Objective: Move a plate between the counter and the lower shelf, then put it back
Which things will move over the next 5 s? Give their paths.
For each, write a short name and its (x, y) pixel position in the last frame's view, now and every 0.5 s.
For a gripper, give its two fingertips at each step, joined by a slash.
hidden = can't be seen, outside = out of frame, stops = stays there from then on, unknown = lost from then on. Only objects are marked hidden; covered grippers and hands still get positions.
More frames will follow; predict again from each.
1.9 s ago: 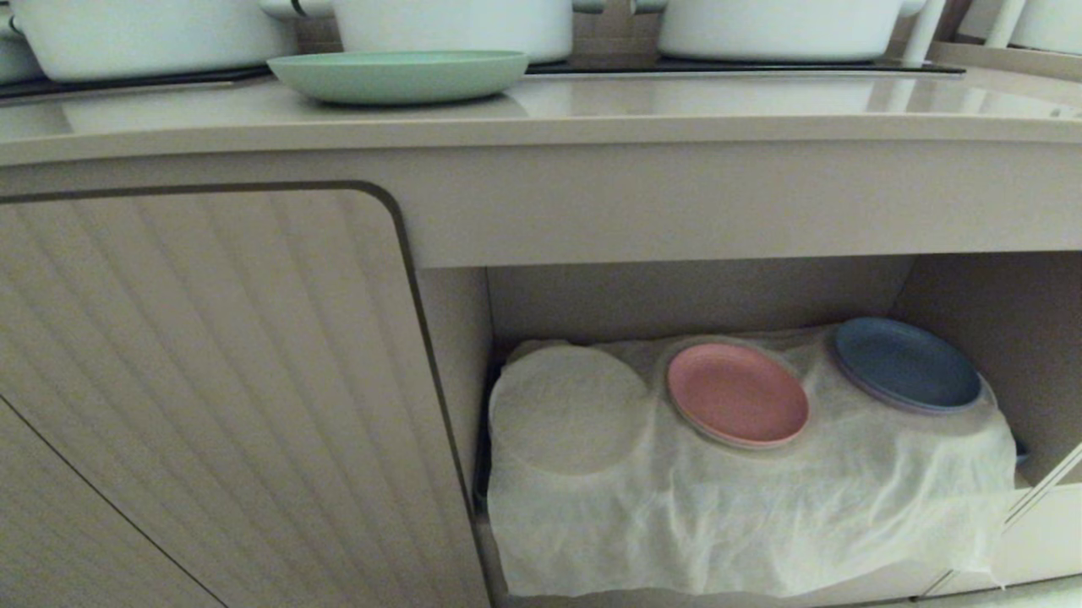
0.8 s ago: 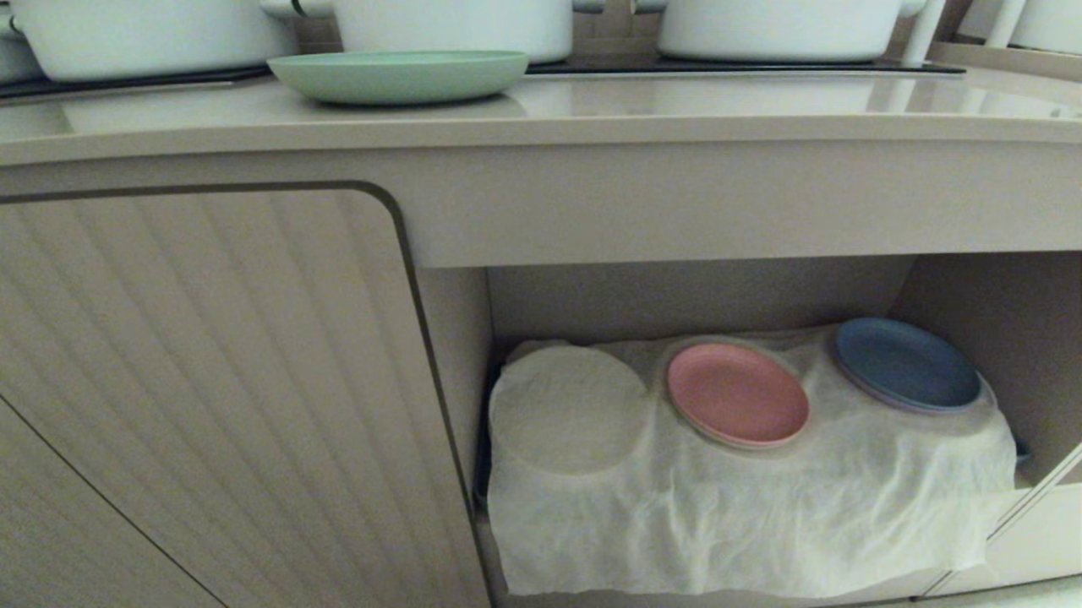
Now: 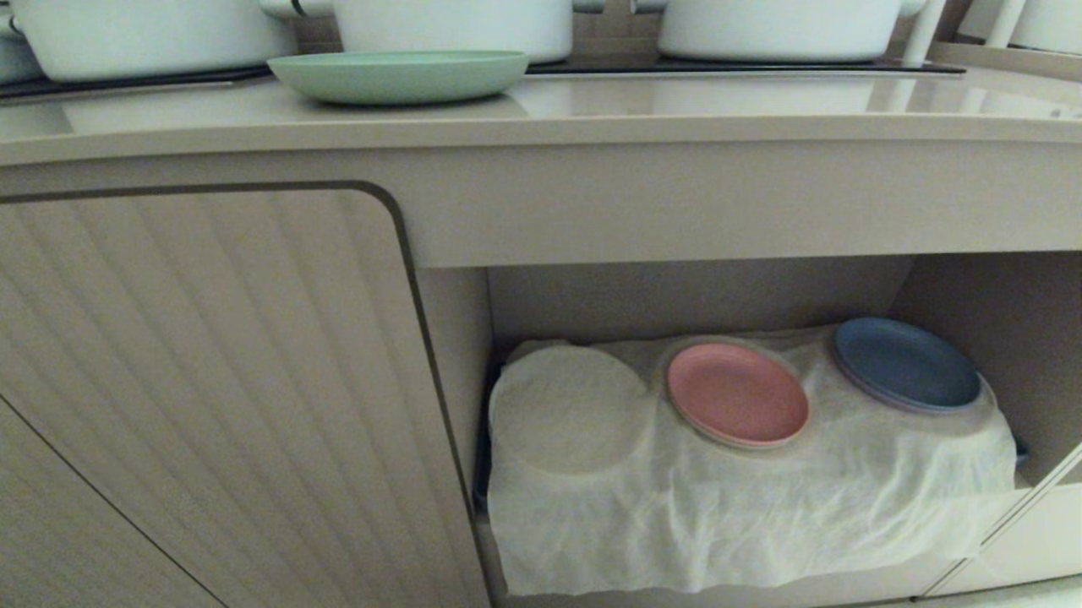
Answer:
green plate: (399, 76) (388, 78) (459, 77) (537, 75) (593, 74) (593, 74) (590, 71) (590, 71) (590, 87) (587, 166) (585, 232)

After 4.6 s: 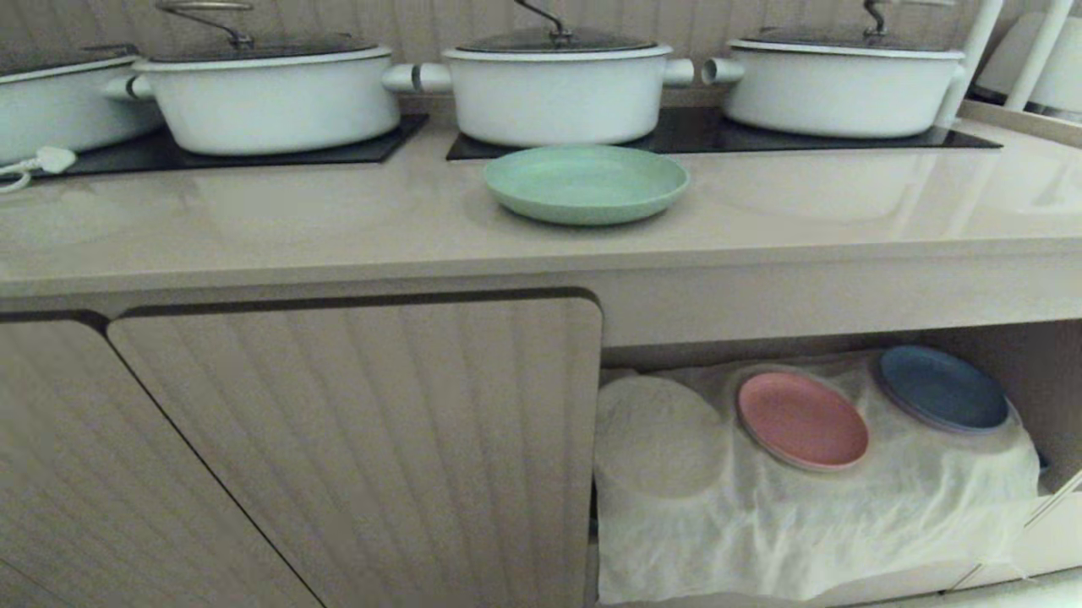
green plate: (587, 184) (584, 244) (582, 304) (580, 356) (579, 378) (579, 399) (578, 417) (578, 422) stops

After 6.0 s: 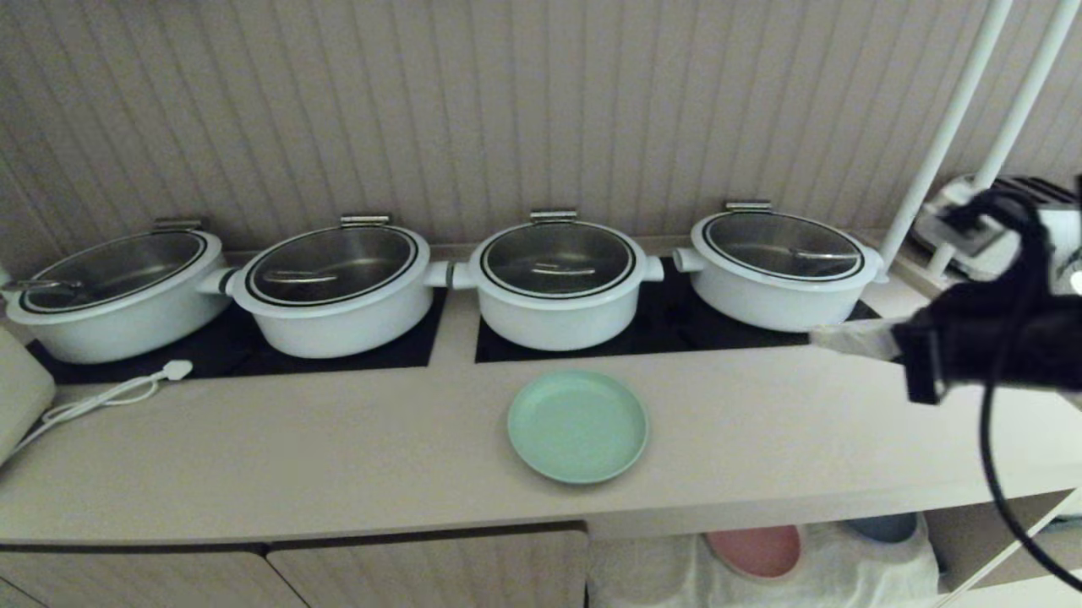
robot's right gripper: (816, 344)/(817, 342) (688, 356)/(691, 356) (637, 403)/(640, 403) (647, 415)/(651, 415) (630, 411)/(672, 412) (617, 421)/(674, 421) (602, 423)/(663, 423) (598, 427)/(660, 426) (615, 428)/(645, 427) (630, 426)/(633, 426) (640, 421)/(644, 421)

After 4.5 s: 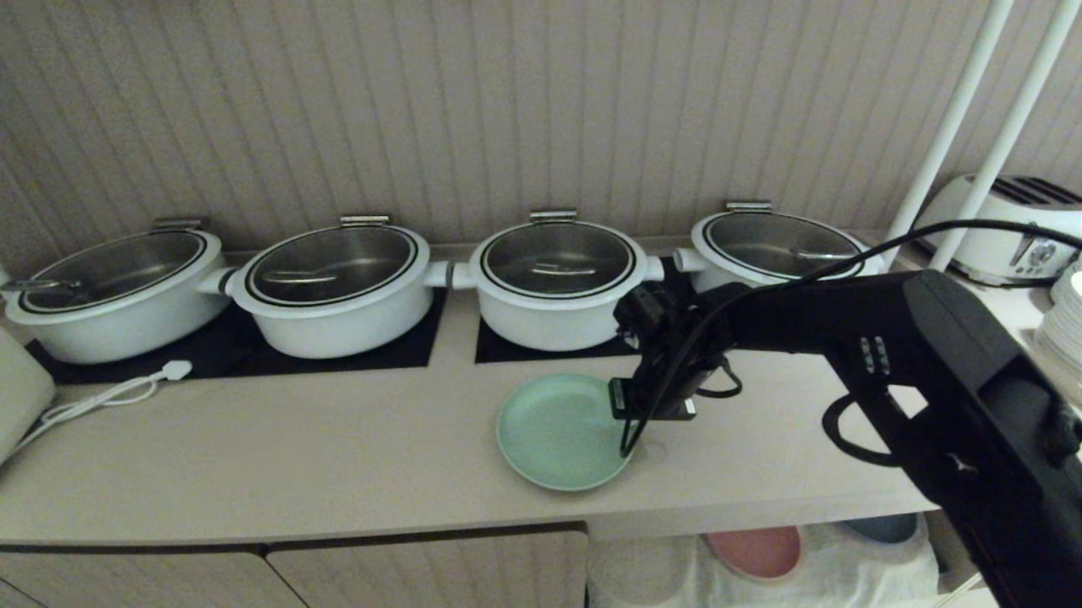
green plate: (566, 432) (573, 430) (576, 423) (589, 425) (612, 440) (660, 478) (729, 531) (782, 583) (817, 606) stops
robot's right gripper: (630, 426)/(633, 426) (640, 421)/(644, 421) (643, 412)/(647, 413) (656, 411)/(661, 412) (689, 434)/(694, 435) (744, 471)/(749, 472) (834, 534)/(840, 535) outside outside outside outside

